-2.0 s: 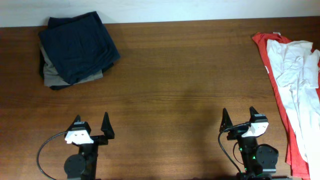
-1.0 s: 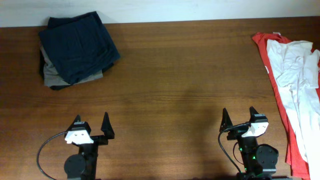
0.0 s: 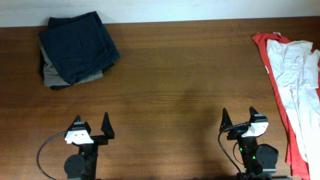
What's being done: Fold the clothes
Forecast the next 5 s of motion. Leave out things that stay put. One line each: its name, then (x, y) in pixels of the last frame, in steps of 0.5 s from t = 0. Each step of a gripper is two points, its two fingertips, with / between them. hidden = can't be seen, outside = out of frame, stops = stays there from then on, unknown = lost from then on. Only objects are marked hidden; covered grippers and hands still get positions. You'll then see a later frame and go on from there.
robot's right gripper: (225, 109)/(250, 108) (225, 109)/(250, 108) (225, 109)/(250, 108) (225, 109)/(250, 108) (211, 116)/(227, 111) (204, 123)/(218, 114) (207, 118)/(223, 115) (209, 111)/(224, 107) (206, 119)/(218, 103) (250, 88)/(273, 87) (264, 68)/(287, 61)

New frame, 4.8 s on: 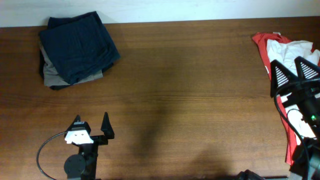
white t-shirt: (302, 94) (302, 94) (302, 94) (302, 94) (302, 94) (302, 94) (251, 88) (201, 85) (173, 87) stops
robot's left gripper: (80, 116)/(105, 114) (80, 116)/(105, 114) (80, 116)/(105, 114) (80, 116)/(105, 114) (80, 116)/(105, 114) (80, 116)/(105, 114) (80, 116)/(105, 114) (82, 116)/(107, 115) (103, 107)/(125, 108) (92, 100)/(115, 99) (107, 104)/(107, 104)
robot's right gripper: (273, 63)/(296, 59) (230, 96)/(252, 77) (263, 102)/(303, 103) (259, 65)/(292, 69) (283, 70)/(302, 76) (286, 80)/(289, 81) (273, 35)/(273, 35) (127, 92)/(145, 80) (189, 84)/(213, 83) (191, 84)/(216, 83) (192, 85)/(217, 84)

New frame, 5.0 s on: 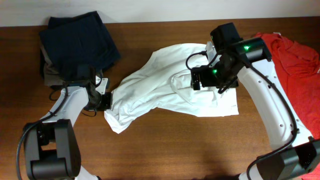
white t-shirt: (173, 87) (164, 89) (158, 90) (158, 90) (158, 90) (158, 90) (158, 90) (172, 87) stops
robot's left gripper: (107, 104)/(107, 104) (80, 114)/(80, 114) (75, 125)/(96, 113) (80, 120)/(101, 110) (81, 120)/(101, 110) (80, 120)/(101, 109) (80, 119)/(101, 109) (80, 116)/(100, 106) (84, 111)/(110, 107) (84, 120)/(108, 113) (98, 121)/(110, 117)
robot's right gripper: (192, 85)/(217, 84) (214, 98)/(241, 100) (198, 111)/(226, 112) (209, 103)/(239, 106) (206, 108)/(221, 109) (206, 117)/(217, 117) (215, 107)/(215, 107) (256, 51)/(280, 61) (242, 78)/(267, 89) (235, 81)/(263, 88) (234, 77)/(261, 84)

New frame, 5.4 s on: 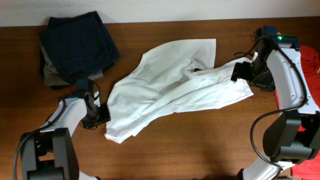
white t-shirt: (172, 87) (172, 87) (157, 91) (157, 91) (157, 91) (158, 97) (184, 31) (185, 59) (183, 78) (182, 88) (181, 94)
robot's left gripper: (101, 119)/(106, 117) (110, 122)/(110, 122) (87, 119)/(87, 119) (87, 118)/(87, 118) (87, 118)/(87, 118) (60, 99)/(60, 99) outside (120, 50)/(120, 50) (104, 101)/(104, 101) (105, 112)/(105, 112) (111, 105)/(111, 105)
robot's right gripper: (235, 82)/(260, 90) (234, 83)/(259, 91) (223, 98)/(239, 104) (223, 96)/(232, 100) (229, 100)/(229, 100) (260, 82)/(260, 82) (319, 10)/(319, 10) (280, 62)/(281, 62) (281, 100)/(281, 100) (278, 116)/(278, 116) (267, 119)/(267, 120)

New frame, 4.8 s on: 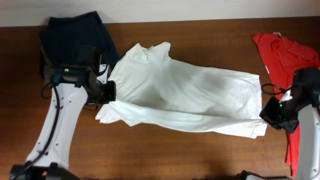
white t-shirt: (181, 94) (181, 94) (181, 94) (181, 93) (179, 94) (173, 98) (170, 100) (174, 106) stops
robot's left gripper: (110, 98)/(110, 98) (107, 105)/(107, 105) (114, 83)/(114, 83) (117, 95)/(118, 95) (112, 115)/(112, 115) (113, 100)/(113, 100) (118, 107)/(118, 107) (118, 117)/(133, 115) (113, 66)/(129, 68) (121, 71)/(121, 71) (121, 71)/(121, 71)
robot's right gripper: (265, 121)/(265, 121) (273, 119)/(273, 119) (269, 107)/(269, 107) (245, 102)/(265, 118) (244, 126)/(244, 126) (234, 108)/(245, 114) (231, 124)/(232, 124) (270, 117)/(277, 123) (229, 105)/(254, 113) (236, 96)/(262, 105) (234, 56)/(256, 60)

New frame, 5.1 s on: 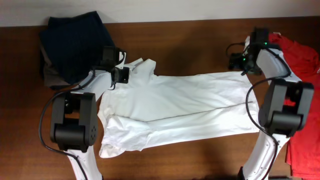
white t-shirt: (175, 107) (177, 113) (179, 119) (179, 123) (178, 125) (175, 126) (164, 124) (152, 122) (145, 121) (146, 121) (142, 120)
robot's left gripper: (121, 71)/(121, 71) (119, 74)/(119, 74) (109, 102)/(109, 102) (110, 125)/(110, 125) (112, 121)/(122, 120) (120, 126)/(120, 126) (64, 108)/(84, 97) (99, 98)/(124, 95) stops
robot's right gripper: (231, 65)/(249, 69) (244, 76)/(244, 76) (258, 85)/(258, 86) (268, 105)/(268, 105) (249, 99)/(271, 110) (233, 98)/(254, 105) (233, 94)/(257, 103) (219, 109)/(239, 118) (214, 124)/(214, 124) (194, 107)/(194, 107) (162, 118)/(183, 117)

